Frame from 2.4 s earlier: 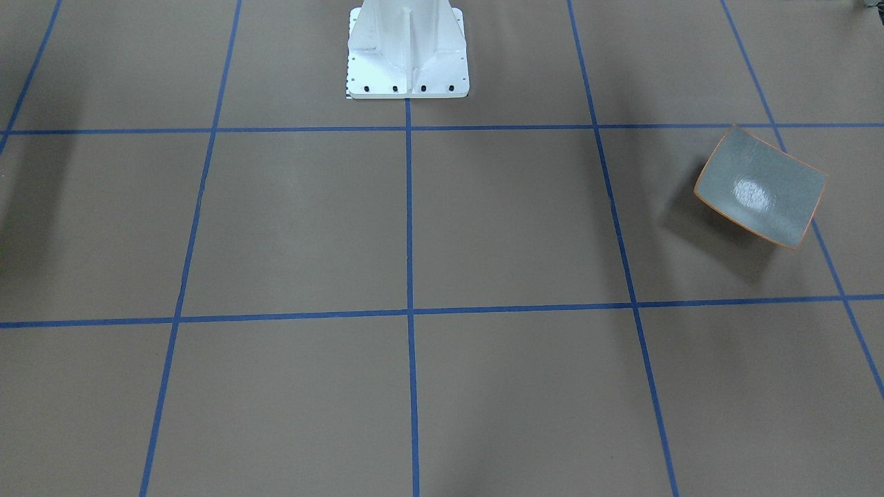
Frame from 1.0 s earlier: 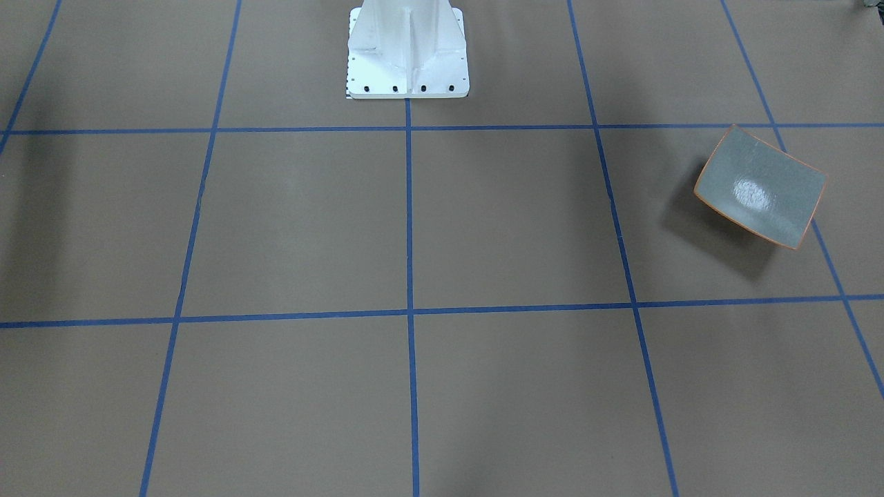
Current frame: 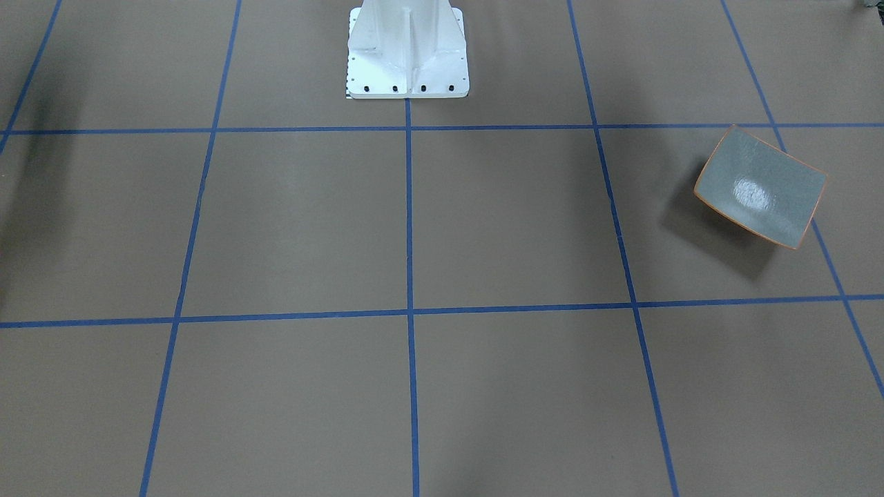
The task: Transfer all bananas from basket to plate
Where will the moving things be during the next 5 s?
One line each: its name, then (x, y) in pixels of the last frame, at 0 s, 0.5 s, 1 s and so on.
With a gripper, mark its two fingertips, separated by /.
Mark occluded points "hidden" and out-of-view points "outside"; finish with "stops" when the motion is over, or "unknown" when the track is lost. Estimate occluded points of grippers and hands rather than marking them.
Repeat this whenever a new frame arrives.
robot's left gripper: outside outside outside outside outside outside outside outside outside outside outside/(843, 160)

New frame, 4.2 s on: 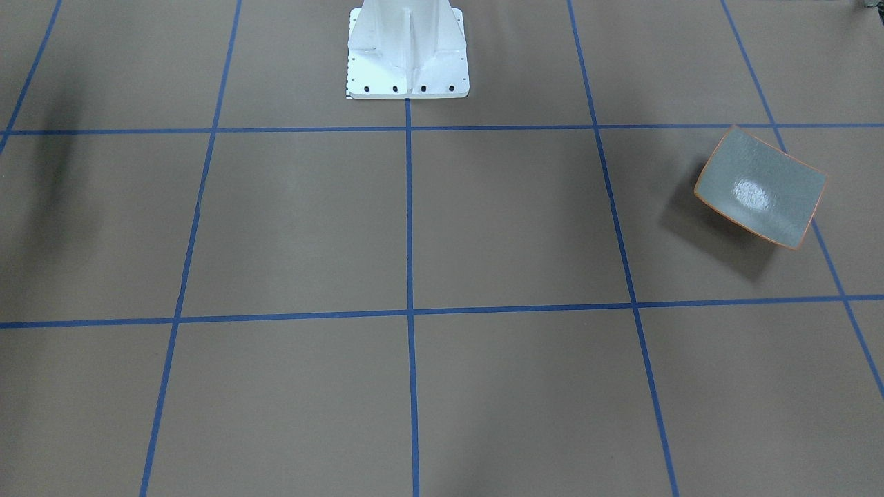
smooth yellow banana: hidden hidden (26, 282) (104, 273) (258, 256) (353, 227) (405, 189) (431, 169) (442, 159) stops
robot's left gripper: outside outside (869, 200)/(808, 160) (709, 188)/(659, 142) (592, 178)/(542, 135) (505, 173)/(453, 131) (466, 169)/(417, 134) (450, 173)/(404, 140) (443, 174)/(401, 144) (427, 173)/(407, 159) (425, 170)/(406, 157)
robot's right gripper: outside outside (26, 254)/outside (139, 251)/(105, 266) (283, 236)/(253, 249) (381, 201)/(352, 213) (419, 174)/(391, 185) (436, 158)/(407, 169) (442, 153)/(413, 164) (443, 148)/(415, 160) (449, 132)/(411, 149)

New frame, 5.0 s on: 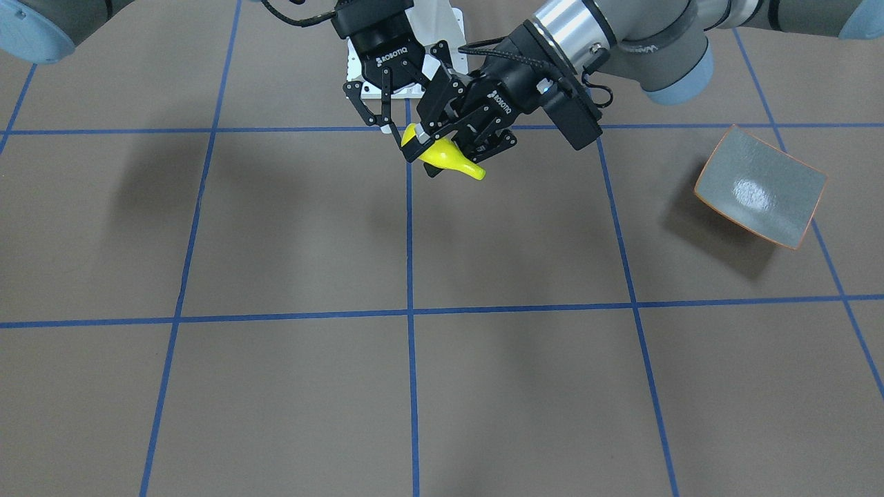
smooth yellow banana: (442, 153) (456, 158) (470, 162) (506, 165) (618, 161) (723, 161) (786, 168) (805, 179) (805, 184) (790, 184) (776, 185)
robot's left gripper: (425, 170)/(406, 157) (427, 170)/(408, 156) (441, 174)/(422, 161) (486, 187)/(469, 175) (591, 178)/(576, 169) (716, 178)/(702, 171) (790, 188)/(772, 185) (808, 197)/(788, 196) (795, 195)/(775, 195) (784, 194)/(762, 193) (784, 194)/(753, 193)
robot's right gripper: (448, 134)/(412, 150) (452, 108)/(395, 138) (373, 165)/(312, 190) (269, 224)/(202, 248) (131, 276)/(55, 303) outside outside stops

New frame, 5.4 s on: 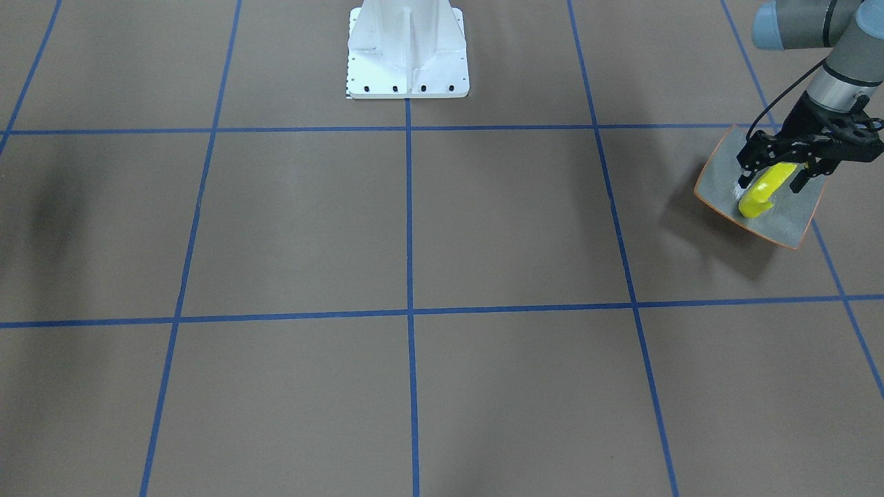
robot's left gripper: (791, 192)/(742, 188) (785, 185)/(738, 175) stops

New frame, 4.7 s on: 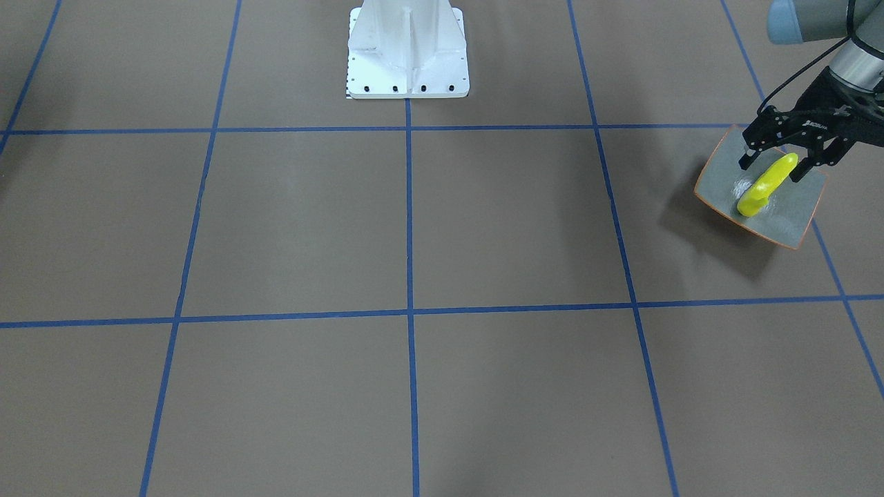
yellow banana with dark tip: hidden hidden hidden hidden (4, 243) (79, 232) (209, 212) (317, 178) (375, 149) (400, 130) (425, 111)
robot's left gripper: (790, 180)/(742, 168) (788, 181)/(741, 169) (786, 182)/(739, 169) (769, 195)/(721, 180) (700, 206)/(653, 181) (585, 177)/(539, 140) (511, 143)/(464, 97) (491, 144)/(444, 97) (470, 149)/(426, 105) (458, 144)/(415, 102) (452, 147)/(412, 109)
robot's right gripper: outside outside outside outside outside (78, 236)/(43, 249) (231, 202)/(201, 216) (340, 161)/(313, 175) (404, 129)/(378, 145) (436, 106)/(411, 123) (442, 95)/(418, 113)

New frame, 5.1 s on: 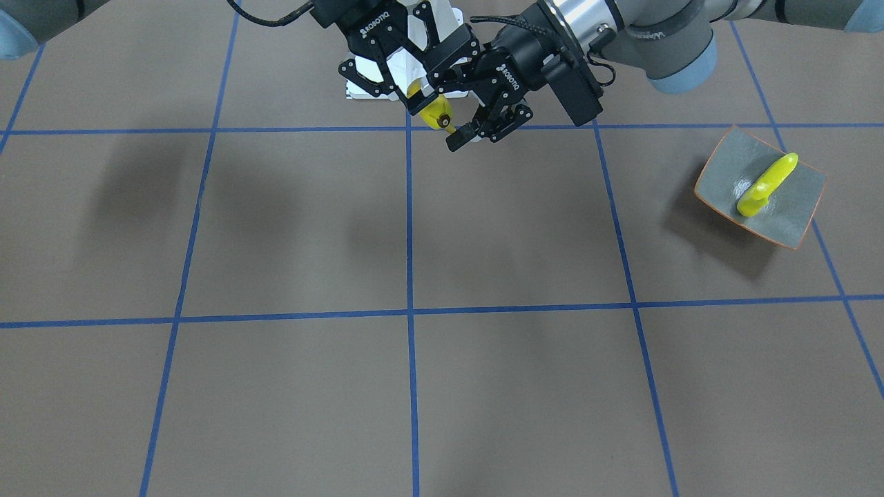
yellow banana with dark tip: (431, 106) (432, 105) (432, 104) (433, 104) (435, 104) (454, 107) (503, 108) (591, 112) (691, 124) (731, 142) (769, 159)
robot's left gripper: (446, 145)/(409, 110) (434, 135)/(400, 100) (424, 130)/(404, 110) (423, 127)/(405, 108) (425, 129)/(407, 110) (436, 135)/(419, 117) (491, 135)/(476, 119) (597, 139)/(583, 128) (688, 148)/(673, 142) (753, 168)/(734, 167) (791, 184)/(771, 187)
robot's right gripper: (443, 94)/(419, 112) (445, 92)/(420, 111) (445, 91)/(420, 110) (446, 88)/(419, 109) (448, 69)/(395, 111) (377, 119)/(321, 156) (233, 238)/(169, 264) (52, 283)/outside outside outside outside

